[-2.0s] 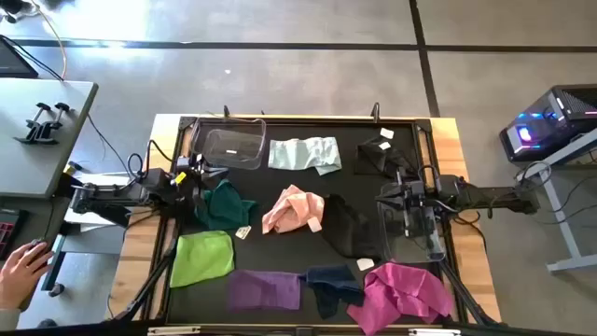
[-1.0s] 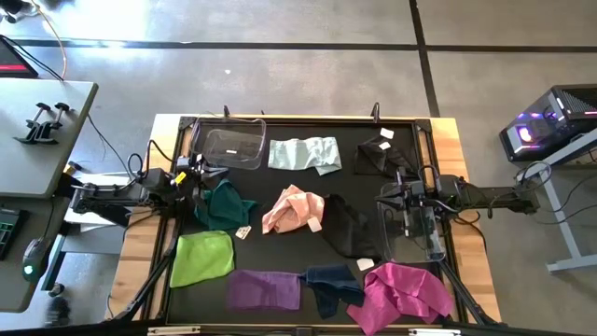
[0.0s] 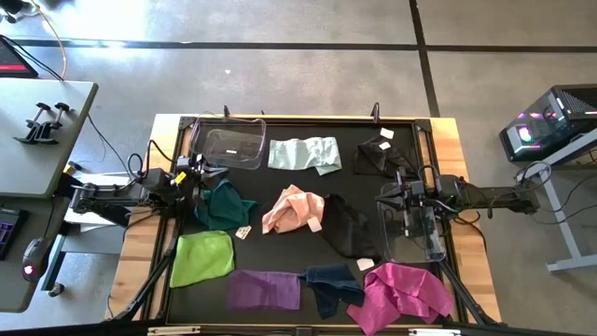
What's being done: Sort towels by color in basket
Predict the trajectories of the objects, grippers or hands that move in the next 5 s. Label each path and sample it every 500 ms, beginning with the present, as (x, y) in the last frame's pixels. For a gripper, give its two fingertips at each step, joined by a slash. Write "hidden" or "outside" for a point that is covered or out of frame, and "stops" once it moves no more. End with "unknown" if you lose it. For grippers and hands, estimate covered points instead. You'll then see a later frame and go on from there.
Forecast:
right gripper: (375, 197)/(375, 200) (375, 197)/(375, 200) (375, 197)/(375, 200) (382, 186)/(382, 189) (364, 186)/(364, 188) (339, 189)/(339, 192) (331, 192)/(331, 199) (333, 195)/(334, 209) (336, 198)/(338, 218) (338, 202)/(340, 223) (340, 209)/(342, 223)

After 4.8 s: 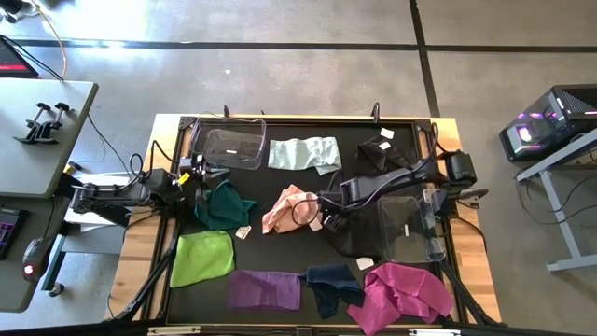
black towel: (352, 229) (353, 230) (355, 234) (361, 217) (379, 206) (398, 210) (405, 218) (406, 223) (407, 228) stops
right gripper: (340, 204)/(341, 225) (341, 215)/(342, 219) (343, 216)/(344, 219) (357, 206)/(358, 210) (377, 203)/(379, 206) (393, 209)/(395, 212) (397, 214)/(399, 218) (397, 217)/(398, 221) (397, 220)/(398, 224) (396, 219)/(397, 226) (395, 216)/(397, 229)

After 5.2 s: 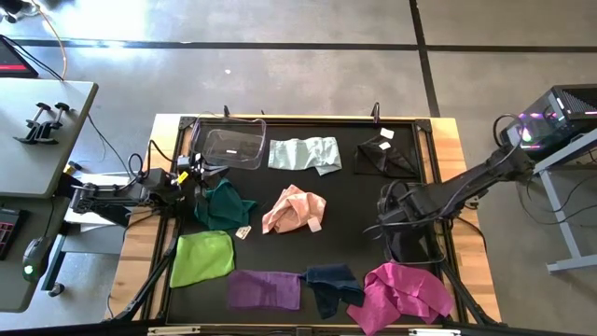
left gripper: (229, 166)/(229, 168) (229, 166)/(229, 168) (229, 166)/(229, 168) (231, 171)/(231, 173) (234, 176)/(234, 178) stops
right gripper: (391, 212)/(395, 230) (361, 209)/(361, 226) (338, 207)/(335, 220) (324, 210)/(323, 224) (310, 212)/(309, 227) (314, 205)/(313, 222) (334, 187)/(332, 207) (354, 164)/(351, 183) (371, 149)/(366, 168) (379, 149)/(373, 167) (380, 153)/(376, 164)

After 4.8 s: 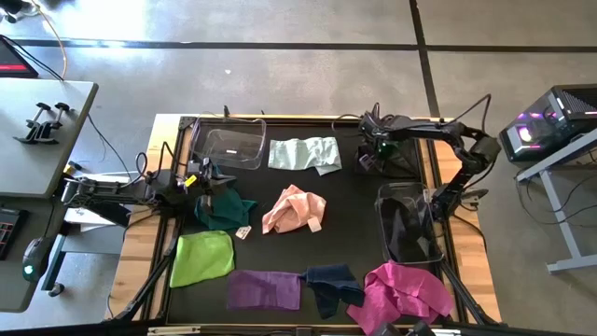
black towel: (383, 159) (384, 159) (384, 155) (382, 152) (375, 154) (379, 167) (391, 198) (398, 220) (400, 225) stops
right gripper: (381, 150)/(375, 166) (379, 157)/(377, 161) (380, 151)/(379, 154) (381, 150)/(379, 153) (379, 159)/(377, 162) (382, 176)/(382, 180) (391, 207)/(392, 211) (396, 226)/(398, 229) stops

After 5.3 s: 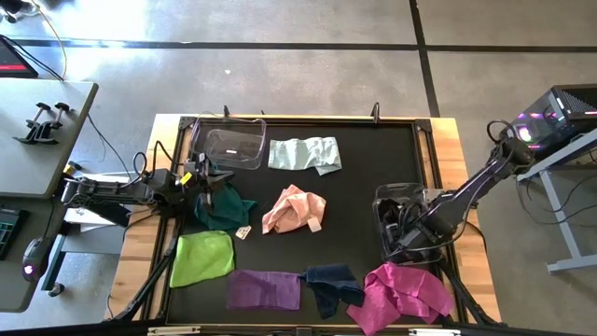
right gripper: (391, 222)/(398, 235) (384, 213)/(392, 231) (362, 212)/(362, 228) (328, 232)/(327, 247) (299, 259)/(310, 278) (293, 254)/(306, 270) (301, 245)/(307, 266) (307, 254)/(316, 273) (313, 262)/(325, 280) (314, 267)/(327, 284) (316, 273)/(330, 291)

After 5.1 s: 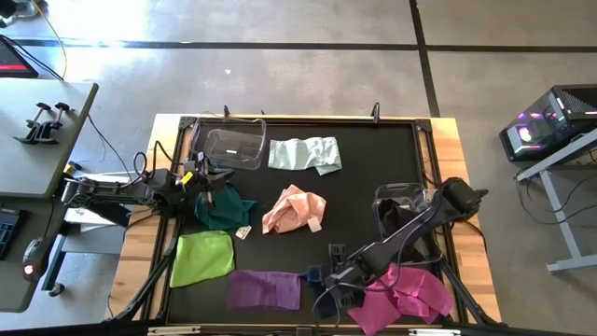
navy blue towel: (333, 288) (329, 289) (324, 287) (322, 277) (330, 263) (344, 247) (360, 229) (373, 217) (388, 217) (391, 220) (395, 223)
right gripper: (316, 274)/(330, 292) (319, 279)/(327, 290) (321, 280)/(323, 284) (323, 273)/(326, 277) (337, 261)/(340, 264) (355, 246)/(358, 249) (373, 228)/(376, 231) (382, 216)/(385, 219) (390, 217)/(393, 220) (391, 221)/(394, 224) (392, 225)/(395, 228)

